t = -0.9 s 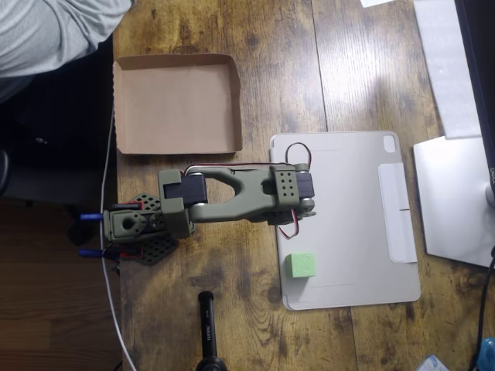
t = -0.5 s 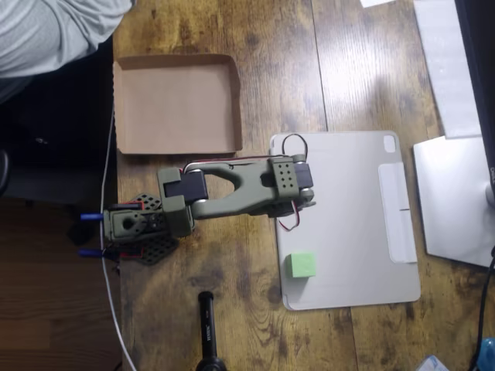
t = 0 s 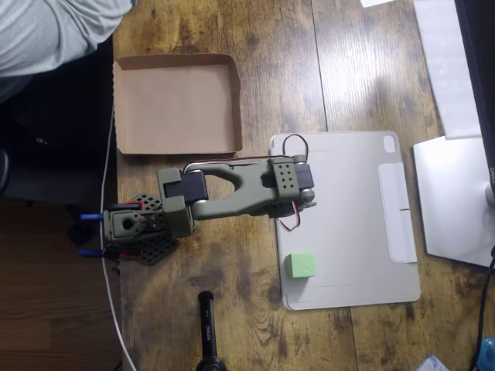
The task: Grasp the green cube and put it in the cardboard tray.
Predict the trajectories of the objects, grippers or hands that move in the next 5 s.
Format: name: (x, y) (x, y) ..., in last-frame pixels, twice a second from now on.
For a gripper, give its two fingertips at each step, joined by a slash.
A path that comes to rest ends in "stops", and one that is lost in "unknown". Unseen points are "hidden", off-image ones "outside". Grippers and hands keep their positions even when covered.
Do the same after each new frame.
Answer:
green cube: (301, 266) (301, 266) (301, 266) (301, 266) (301, 266) hidden hidden hidden (304, 256) (295, 192) (234, 123)
olive green robot gripper: (271, 196)/(278, 195) (297, 222)/(305, 223) (297, 241)/(318, 244) (291, 252)/(321, 257) (288, 254)/(319, 260) (286, 259)/(315, 267) (286, 261)/(311, 269) (289, 259)/(311, 264) (293, 253)/(316, 257) (285, 195)/(307, 189) (226, 131)/(241, 114)

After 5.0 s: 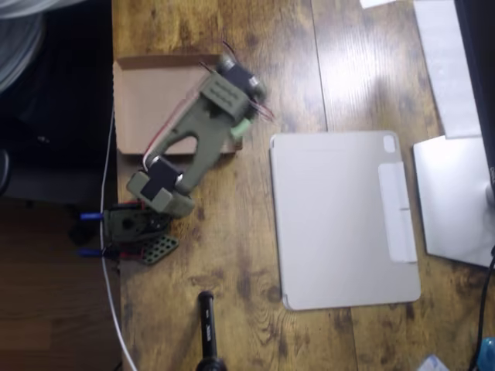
green cube: (234, 123) hidden hidden hidden (177, 120) (177, 120) hidden hidden (177, 120) stops
olive green robot gripper: (226, 131)/(241, 114) (159, 115)/(159, 93) (161, 117)/(161, 95) (168, 124)/(170, 102) (175, 131)/(179, 110) (176, 132)/(182, 102) (189, 130)/(201, 102) (235, 164)/(245, 151) (271, 194)/(280, 192) (274, 203)/(280, 202) (275, 209)/(282, 208)

